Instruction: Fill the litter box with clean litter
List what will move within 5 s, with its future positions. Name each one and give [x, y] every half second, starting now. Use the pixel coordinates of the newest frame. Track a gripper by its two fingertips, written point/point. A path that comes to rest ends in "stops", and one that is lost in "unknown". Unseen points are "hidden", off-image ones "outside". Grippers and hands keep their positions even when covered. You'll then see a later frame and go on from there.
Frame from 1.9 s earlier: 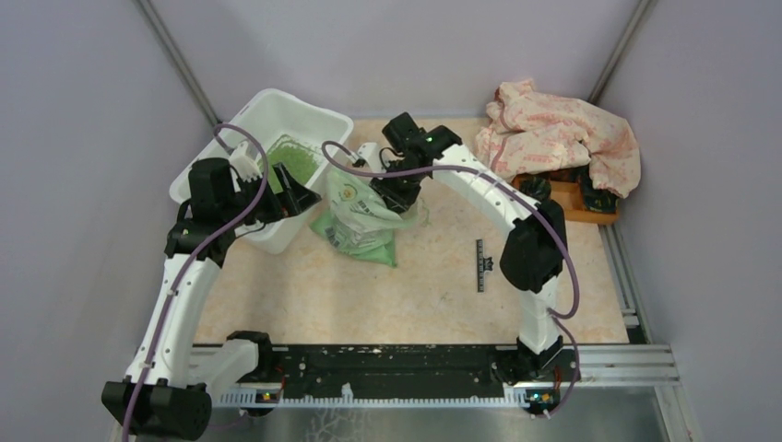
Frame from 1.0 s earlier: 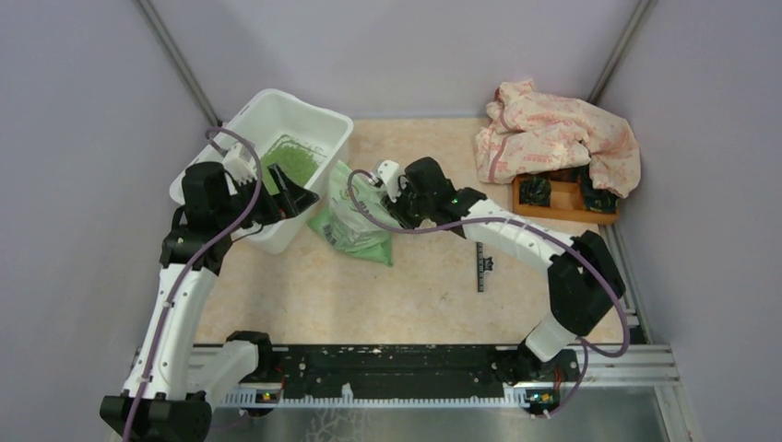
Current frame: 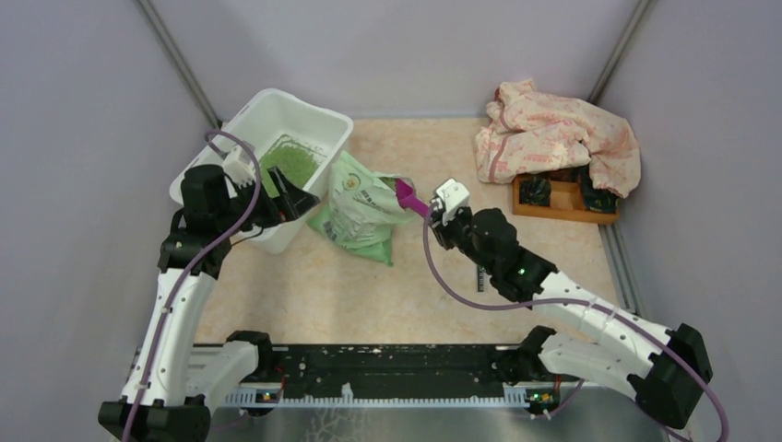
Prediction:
magenta plastic scoop: [411, 200] [417, 205] [422, 213] [427, 214] [420, 213] [404, 198] [347, 166] [308, 162] [296, 177] stops
robot's left gripper: [293, 206]/[318, 198] [293, 206]/[318, 198] [293, 206]/[318, 198] [293, 206]/[318, 198] [293, 206]/[318, 198] [290, 205]/[315, 197] [263, 208]/[291, 196] [244, 221]/[274, 206] stops
robot's right gripper: [427, 215]/[434, 209] [438, 226]/[445, 221] [443, 238]/[450, 233] [446, 243]/[453, 239] [442, 247]/[449, 243] [435, 232]/[443, 227] [375, 194]/[382, 188] [320, 150]/[326, 144] [306, 171]/[311, 167] [311, 179]/[317, 176] [318, 183]/[323, 184]

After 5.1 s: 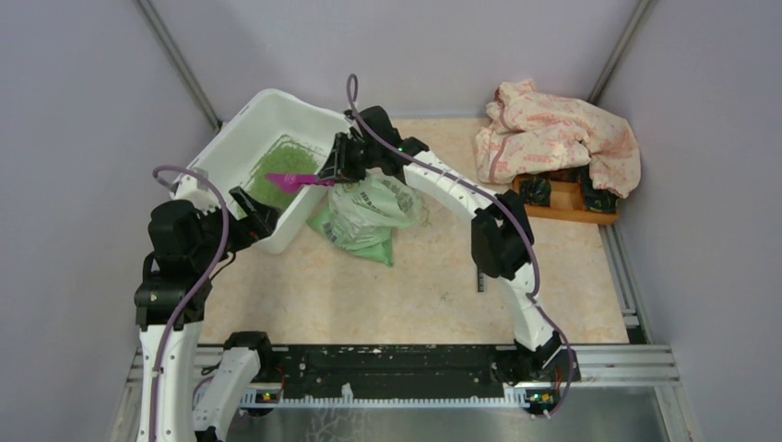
magenta plastic scoop: [299, 181] [287, 165] [291, 167] [287, 153] [321, 152] [409, 165] [431, 190] [438, 185] [437, 198] [421, 203] hidden
robot's left gripper: [249, 222]/[279, 209] [250, 222]/[279, 209] [251, 222]/[280, 208] [251, 221]/[281, 208] [252, 219]/[281, 206] [263, 208]/[290, 195] [271, 201]/[297, 190] stops
robot's right gripper: [318, 180]/[323, 181] [310, 165]/[315, 168] [320, 175]/[323, 181] [315, 162]/[319, 167] [346, 153]/[352, 151] [442, 167]/[449, 162] [451, 195]/[458, 191] [458, 192]/[465, 187] [460, 201]/[467, 196] [432, 197]/[437, 192] [395, 200]/[398, 193]

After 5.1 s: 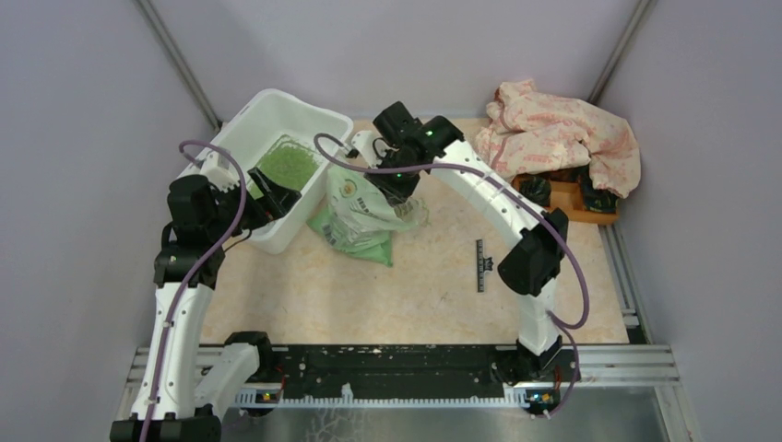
robot's right gripper: [392, 203]/[395, 197] [383, 213]/[385, 206] [382, 226]/[385, 220] [397, 219]/[401, 213] [431, 222]/[437, 217] [444, 232]/[451, 227] [452, 230]/[459, 226] [444, 224]/[451, 219] [436, 229]/[443, 224] [439, 236]/[445, 232] [442, 229]/[449, 225]

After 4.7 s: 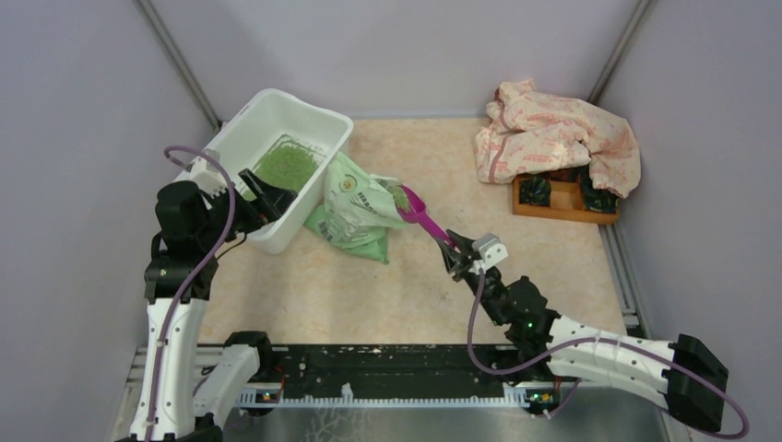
magenta plastic scoop: [419, 214] [417, 214] [416, 215] [411, 221] [406, 228] stops
robot's right gripper: [439, 234]/[446, 229] [441, 230]/[449, 226] [431, 234]/[438, 230] [426, 239]/[432, 236] [420, 244]/[420, 244] [411, 246]/[412, 245] [411, 249]/[414, 247] [410, 254]/[413, 251] [407, 257]/[412, 252] [408, 254]/[415, 248] [412, 256]/[422, 248]

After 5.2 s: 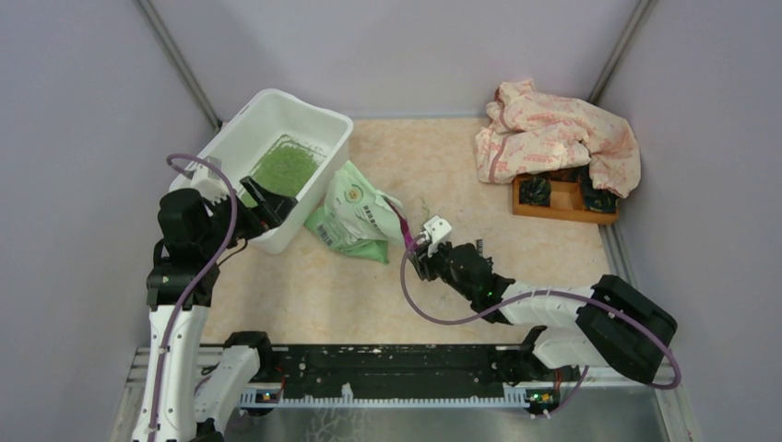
magenta plastic scoop: [401, 225] [400, 223] [402, 223] [405, 218] [419, 217] [408, 190] [317, 137] [295, 162] [287, 152] [294, 152] [280, 135]
robot's left gripper: [270, 210]/[295, 199] [270, 210]/[295, 199] [271, 210]/[296, 199] [271, 210]/[296, 199] [271, 210]/[296, 199] [272, 211]/[297, 200] [262, 222]/[289, 211] [256, 231]/[285, 221] stops
robot's right gripper: [409, 253]/[419, 245] [406, 253]/[415, 245] [412, 252]/[418, 247] [421, 245]/[427, 241] [434, 246]/[441, 242] [427, 220]/[434, 215] [341, 162]/[347, 156] [301, 175]/[305, 174] [294, 162]/[295, 167] [301, 162]/[301, 169] [288, 150]/[288, 157]

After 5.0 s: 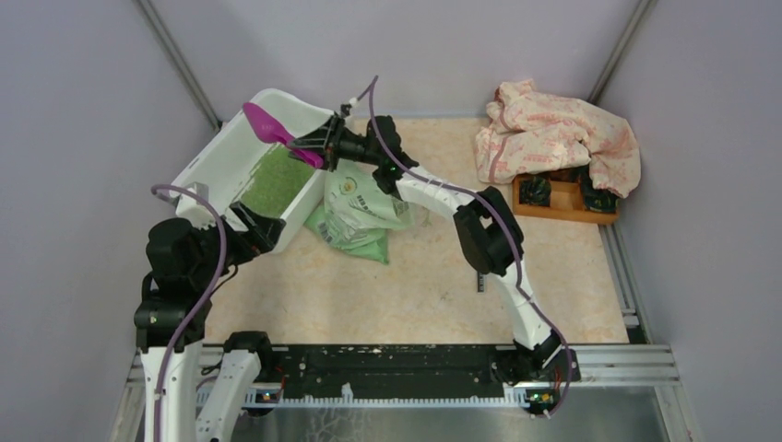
magenta plastic scoop: [279, 133] [327, 150] [447, 155] [480, 191] [464, 216] stops
green litter bag: [358, 210] [358, 210] [358, 210] [358, 210] [358, 210] [358, 210] [358, 210] [362, 208] [379, 191] [377, 222] [387, 237]
robot's left gripper: [255, 232]/[283, 220] [254, 231]/[283, 219] [263, 223]/[290, 211] [270, 220]/[295, 208] [274, 218]/[298, 206] [272, 210]/[297, 198] [272, 210]/[297, 199] [272, 212]/[297, 201] [273, 214]/[297, 204] stops
robot's right gripper: [287, 149]/[287, 155] [328, 174]/[333, 174] [458, 157]/[465, 158] [481, 205]/[488, 206] [453, 202]/[472, 201] [375, 167]/[389, 152] [349, 189]/[358, 176] [352, 176]/[353, 176] [360, 143]/[360, 143] [348, 190]/[351, 187] [366, 204]/[378, 193]

